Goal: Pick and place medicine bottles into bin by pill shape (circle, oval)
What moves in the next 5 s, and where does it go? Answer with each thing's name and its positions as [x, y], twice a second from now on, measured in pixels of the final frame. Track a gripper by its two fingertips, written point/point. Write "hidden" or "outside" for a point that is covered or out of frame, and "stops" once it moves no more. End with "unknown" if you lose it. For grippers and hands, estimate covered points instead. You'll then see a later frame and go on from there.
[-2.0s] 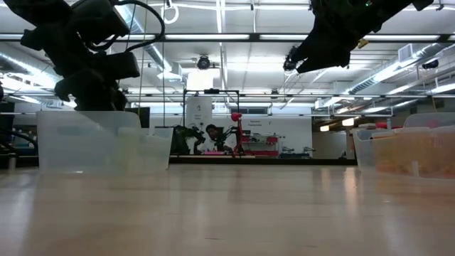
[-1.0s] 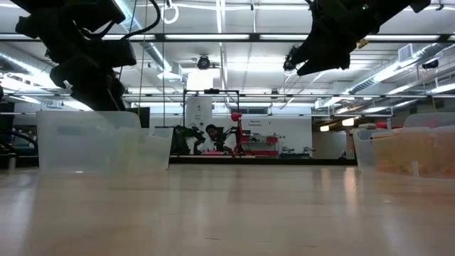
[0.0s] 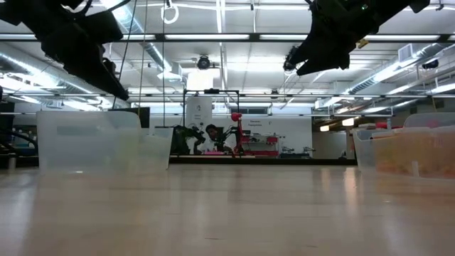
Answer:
amber pill bottle with white cap: hidden hidden hidden hidden hidden hidden hidden hidden hidden [437, 145] [336, 140]
robot's left gripper: [128, 98]/[123, 93] [144, 56]/[136, 45] [145, 35]/[135, 21] [145, 34]/[135, 22] [145, 33]/[135, 23] [145, 33]/[135, 23] [145, 32]/[136, 24] [145, 32]/[136, 24] [145, 33]/[136, 25] [144, 34]/[135, 25] [135, 54]/[125, 45]
robot's right gripper: [290, 64]/[297, 74] [301, 75]/[305, 85] [332, 78]/[332, 87] [355, 73]/[353, 84] [397, 77]/[376, 91] outside/[453, 111] outside outside outside outside/[439, 150] [344, 144]/[339, 144]

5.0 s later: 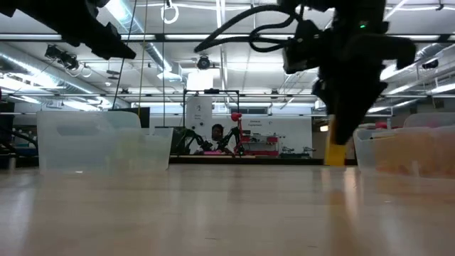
amber pill bottle with white cap: [336, 140] [269, 134] [243, 122] [216, 110] [213, 121] [216, 137] [223, 149] [223, 154] stops
robot's left gripper: [135, 54]/[125, 45] [128, 61]/[117, 51] [131, 60]/[121, 52] [132, 59]/[122, 50] [132, 59]/[122, 50] [121, 75]/[112, 68] [130, 76]/[129, 74] [131, 76]/[129, 74] [135, 84]/[133, 80] [145, 95]/[142, 91] [161, 102]/[160, 97]
robot's right gripper: [344, 144]/[339, 144] [273, 134]/[271, 134] [246, 120]/[245, 121] [216, 94]/[218, 96] [195, 121]/[197, 122] [209, 144]/[209, 145] [223, 149]/[223, 150] [221, 149]/[221, 151] [218, 136]/[218, 138] [224, 110]/[222, 112] [258, 89]/[259, 93]

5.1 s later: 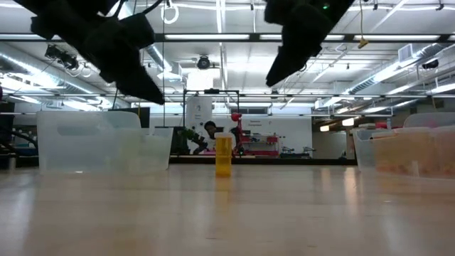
amber pill bottle with white cap: [223, 154] [223, 154] [223, 154] [223, 154] [223, 154] [223, 154] [223, 154] [224, 152] [221, 139] [200, 113] [174, 112]
robot's left gripper: [163, 103]/[162, 97] [185, 100]/[185, 94] [198, 109]/[198, 104] [200, 108]/[200, 103] [212, 98]/[213, 92] [225, 118]/[226, 110] [232, 141]/[231, 141] [232, 144]/[231, 144] [232, 126]/[232, 124] [209, 99]/[209, 95] [184, 103]/[184, 100]
robot's right gripper: [267, 84]/[267, 88] [305, 64]/[303, 72] [327, 60]/[323, 68] [335, 58]/[331, 65] stops

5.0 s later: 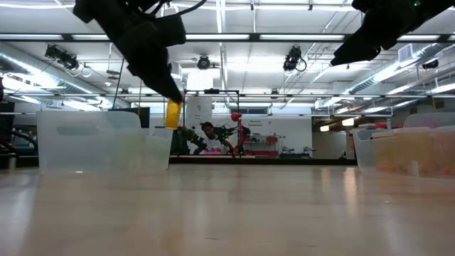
amber pill bottle with white cap: [174, 112] [154, 102] [147, 120] [149, 138] [148, 147] stops
robot's left gripper: [184, 103]/[184, 100] [165, 93]/[165, 91] [155, 117]/[155, 117] [155, 129]/[156, 129] [151, 135]/[153, 135] [151, 135]/[153, 134] [158, 116]/[159, 113] [152, 84]/[150, 78] [147, 69]/[141, 60] [139, 81]/[133, 75] [127, 64]/[123, 59]
robot's right gripper: [334, 57]/[331, 65] [334, 56]/[331, 64] [331, 57]/[328, 65] [330, 56]/[328, 64] [330, 56]/[328, 64] [330, 56]/[328, 64] [331, 57]/[328, 64] [334, 48]/[326, 57] [332, 43]/[321, 55] [350, 55]/[338, 67] [352, 54]/[345, 61]

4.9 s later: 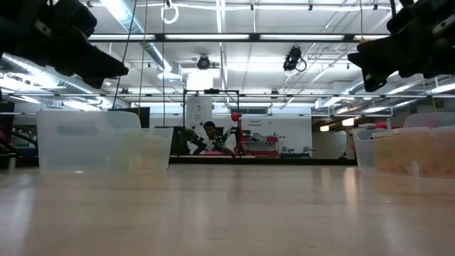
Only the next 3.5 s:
robot's left gripper: [128, 69]/[124, 64] [123, 66]/[122, 65] [118, 68]/[118, 68] stops
robot's right gripper: [355, 50]/[346, 58] [343, 58]/[341, 60] [340, 59]/[340, 60] stops

